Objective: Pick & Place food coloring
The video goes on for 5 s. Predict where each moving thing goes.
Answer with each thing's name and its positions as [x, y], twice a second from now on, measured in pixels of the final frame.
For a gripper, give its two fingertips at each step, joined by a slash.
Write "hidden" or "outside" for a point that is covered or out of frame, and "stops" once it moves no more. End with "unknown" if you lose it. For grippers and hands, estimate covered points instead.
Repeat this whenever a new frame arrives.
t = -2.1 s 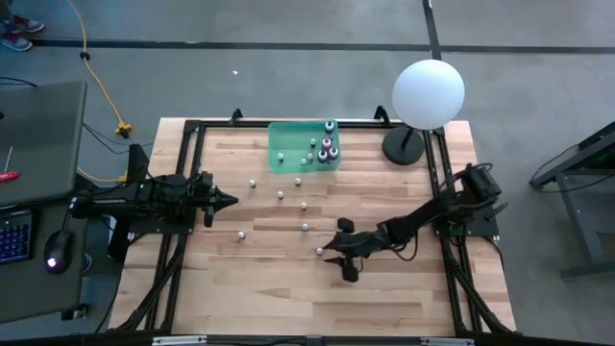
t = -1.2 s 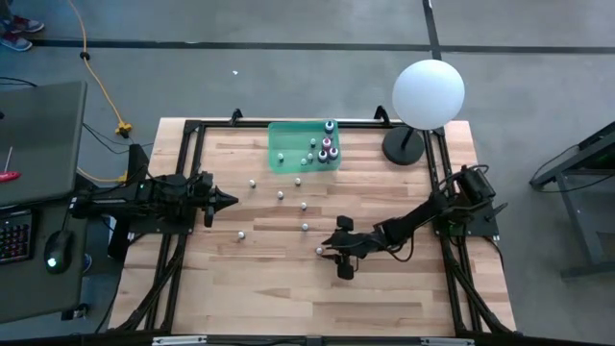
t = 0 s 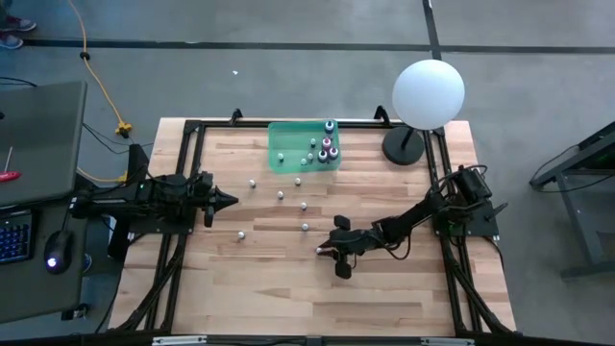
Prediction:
robot's right gripper: [318, 253]/[318, 249] [315, 250]/[315, 247] [304, 233]/[305, 231] [296, 142]/[297, 140] [287, 109]/[288, 107] [279, 131]/[281, 130] [287, 131]/[289, 130] [297, 133]/[300, 133] [302, 136]/[305, 135] [298, 140]/[301, 138] [296, 145]/[301, 143]

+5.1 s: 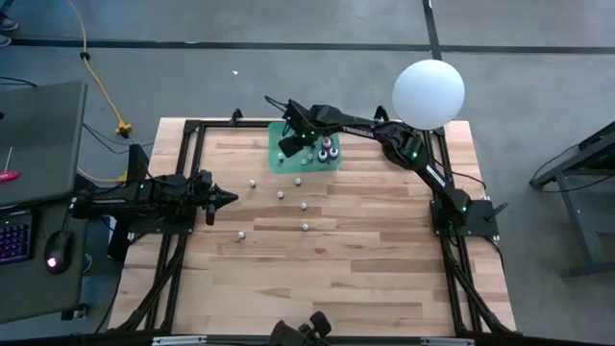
robot's right gripper: [295, 147]/[300, 144] [292, 142]/[299, 138] [283, 138]/[287, 133] [314, 186]/[314, 179] [316, 228]/[312, 219] [306, 235]/[304, 223] [303, 232]/[302, 222] [305, 231]/[304, 223] [305, 230]/[304, 223] [304, 229]/[304, 225] [301, 222]/[301, 219]

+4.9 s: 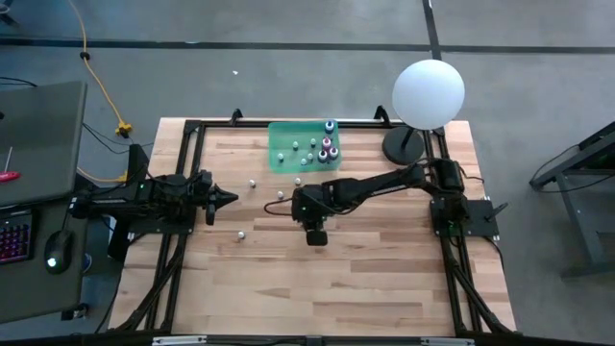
robot's right gripper: [303, 225]/[303, 221] [289, 189]/[289, 185] [290, 130]/[292, 126] [314, 114]/[317, 111] [309, 124]/[311, 121] [312, 139]/[314, 136] [319, 134]/[322, 132] [322, 132]/[325, 130] [321, 140]/[323, 138] stops

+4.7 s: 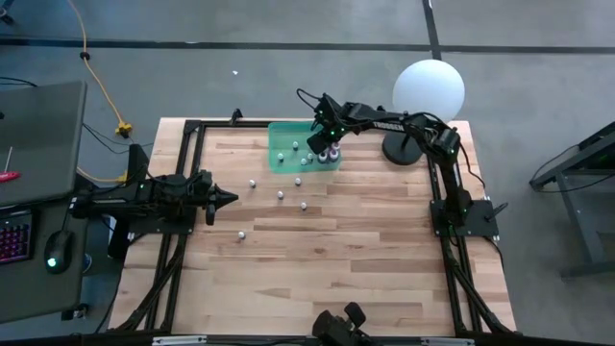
robot's right gripper: [321, 141]/[324, 139] [321, 141]/[324, 139] [320, 142]/[323, 140] [319, 143]/[324, 140] [318, 144]/[323, 140] [312, 139]/[317, 135] [307, 126]/[311, 121] [295, 162]/[297, 154] [302, 195]/[304, 187] [305, 214]/[305, 203] [307, 211]/[308, 198]

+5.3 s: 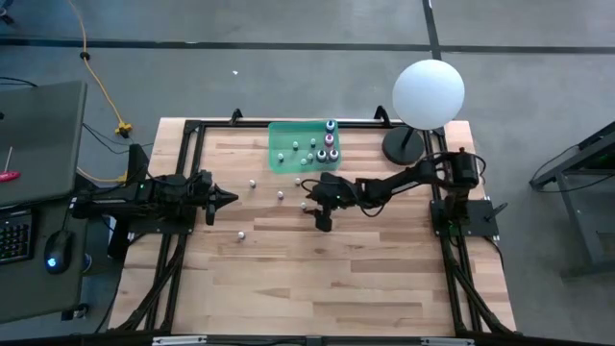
small white-capped bottle: [304, 206] [304, 206] [304, 206] [304, 206] [304, 206] [304, 206] [300, 204] [285, 198] hidden hidden hidden
robot's right gripper: [303, 212]/[305, 198] [303, 213]/[306, 200] [301, 210]/[303, 200] [301, 209]/[303, 202] [301, 208]/[303, 203] [302, 207]/[302, 204] [300, 206]/[300, 203] [282, 196]/[283, 193] [274, 136]/[276, 133] [288, 119]/[291, 117] [292, 122]/[294, 121]

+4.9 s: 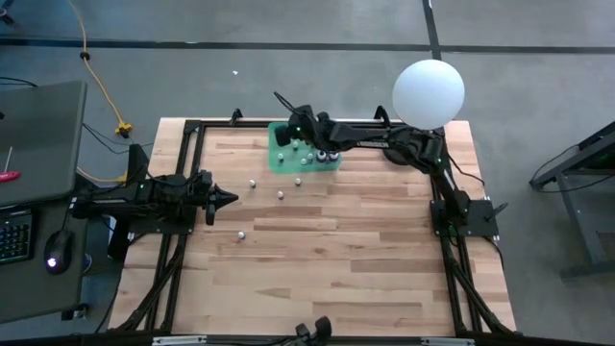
robot's right gripper: [291, 122]/[294, 121] [282, 130]/[285, 129] [278, 145]/[281, 144] [281, 154]/[284, 153] [288, 152]/[291, 151] [290, 152]/[293, 151] [289, 154]/[292, 153] [291, 160]/[295, 159] [288, 161]/[293, 159] [283, 160]/[292, 156] [275, 152]/[282, 146]

